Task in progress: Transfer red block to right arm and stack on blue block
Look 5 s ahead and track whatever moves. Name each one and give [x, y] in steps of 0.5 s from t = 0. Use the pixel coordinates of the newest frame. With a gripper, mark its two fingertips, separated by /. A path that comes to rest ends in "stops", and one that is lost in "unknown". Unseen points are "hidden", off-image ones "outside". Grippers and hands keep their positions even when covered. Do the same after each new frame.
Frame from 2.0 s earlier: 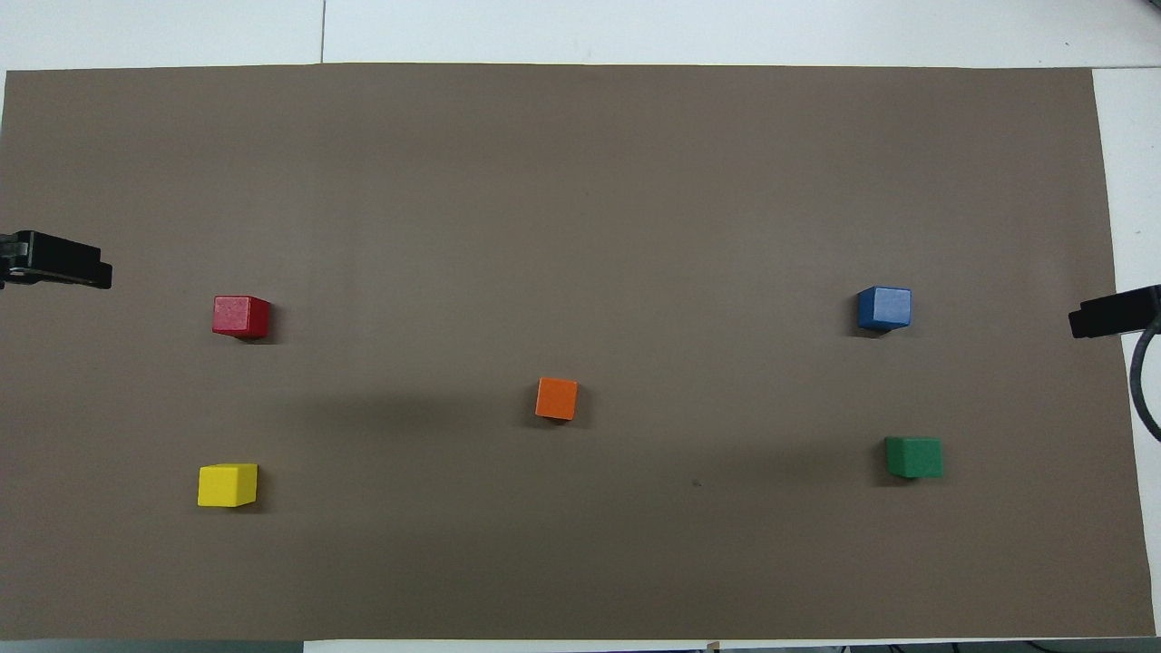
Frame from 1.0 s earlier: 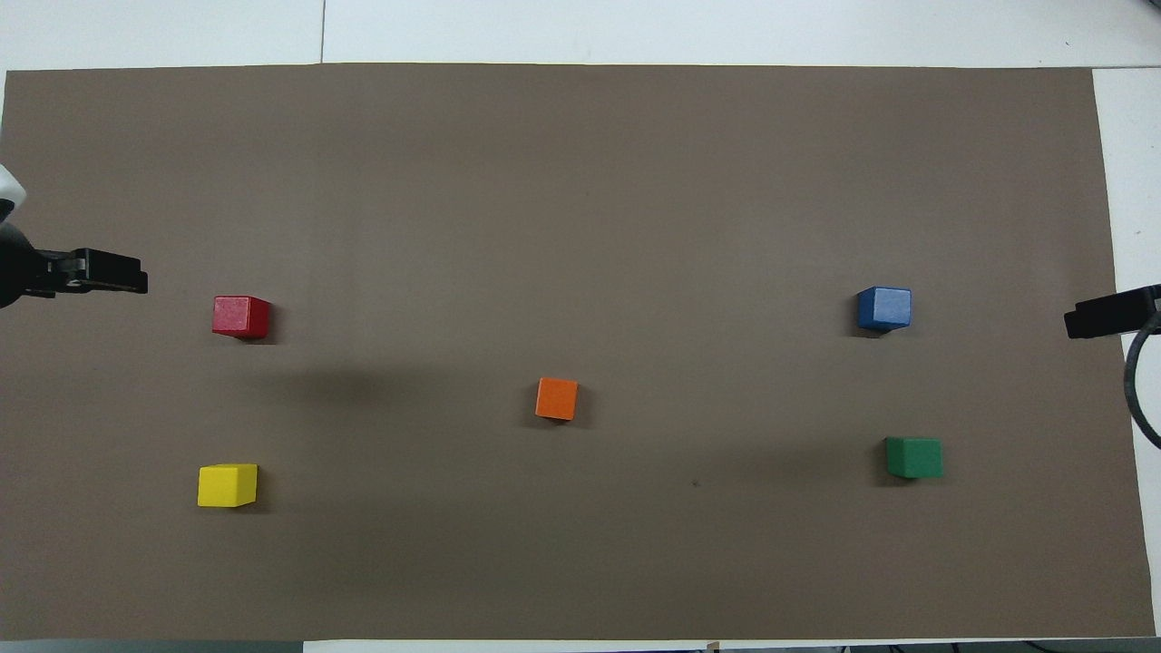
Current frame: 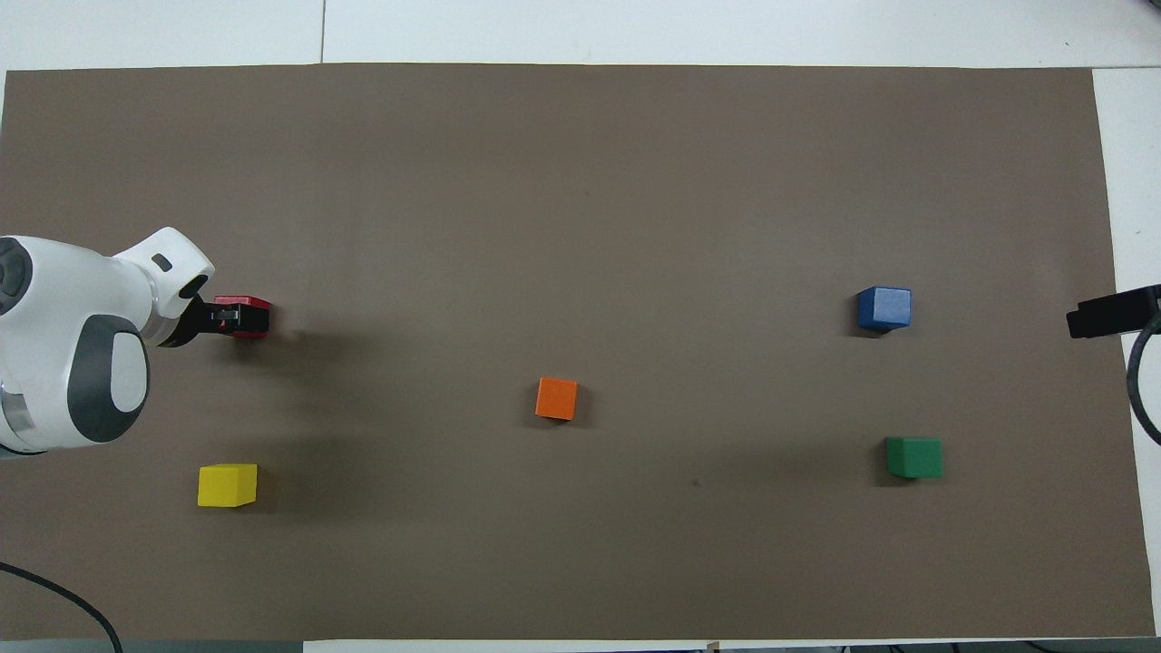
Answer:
red block: [241, 317] [240, 314] [231, 306] [251, 310] [408, 386] [510, 385] [579, 386] [647, 399] [690, 424] [686, 405] [687, 404]
robot's left gripper: [257, 320]/[192, 322] [261, 322]/[214, 324] [251, 305]/[213, 312] [282, 299]/[241, 325] [434, 363]/[400, 409] [528, 349]/[513, 408] [599, 347]/[598, 408] [652, 360]/[655, 420] [703, 391]/[708, 450] [691, 371]/[698, 426] [693, 371]/[698, 426]
robot's right gripper: outside/[1078, 325] outside/[1080, 325] [1138, 329]/[1043, 340] [999, 355]/[942, 366] [896, 370]/[884, 383] [839, 391]/[866, 403] [775, 395]/[839, 406] [724, 409]/[800, 423] [664, 399]/[741, 416] [648, 399]/[725, 417] [647, 404]/[693, 415]

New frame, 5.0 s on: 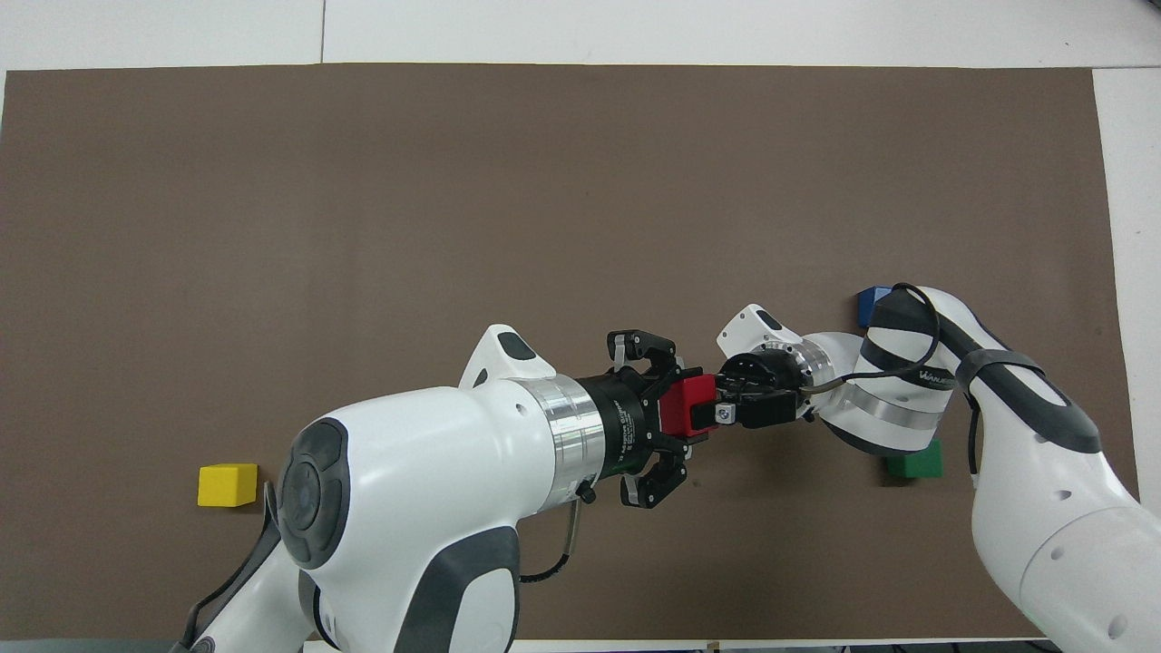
red block: [688, 404] [677, 404] [667, 389] [682, 367] [712, 353] [825, 329] [886, 332] [906, 321] [910, 315] stops
robot's left gripper: [693, 371]/[698, 426] [621, 330]/[631, 425] [362, 262]/[362, 359] [158, 258]/[129, 341] [104, 296]/[14, 332] [81, 287]/outside [126, 307]/[26, 311] [109, 282]/[12, 292] [111, 270]/[16, 279] [96, 262]/outside [102, 258]/[3, 264]
robot's right gripper: [647, 404]/[693, 415] [642, 401]/[687, 413] [636, 390]/[678, 401] [647, 366]/[669, 379] [715, 341]/[709, 353] [837, 326]/[806, 337] [916, 324]/[873, 331] [921, 320]/[879, 326] [928, 318]/[886, 321] [920, 311]/[880, 313] [949, 315]/[885, 316]

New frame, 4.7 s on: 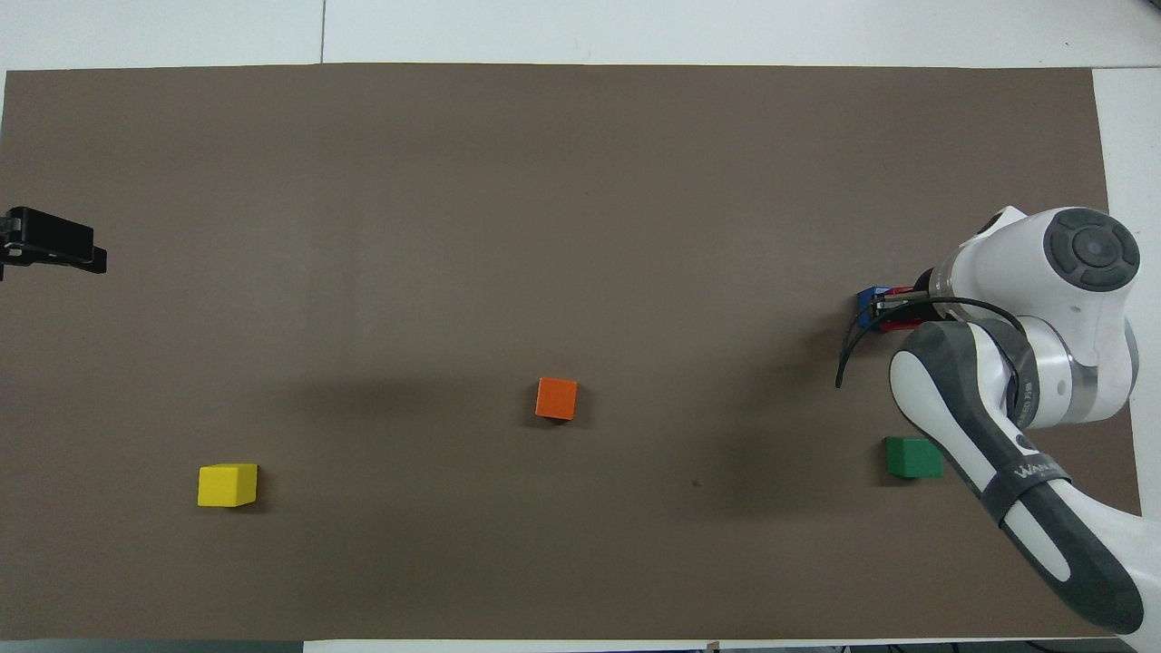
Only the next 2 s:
robot's left gripper: [93, 254]/outside [97, 273]/outside [100, 291]/outside stops
robot's right gripper: [922, 311]/[882, 313] [955, 313]/[887, 315] [989, 287]/[911, 291] [1059, 263]/[965, 270] [1111, 296]/[1007, 301]

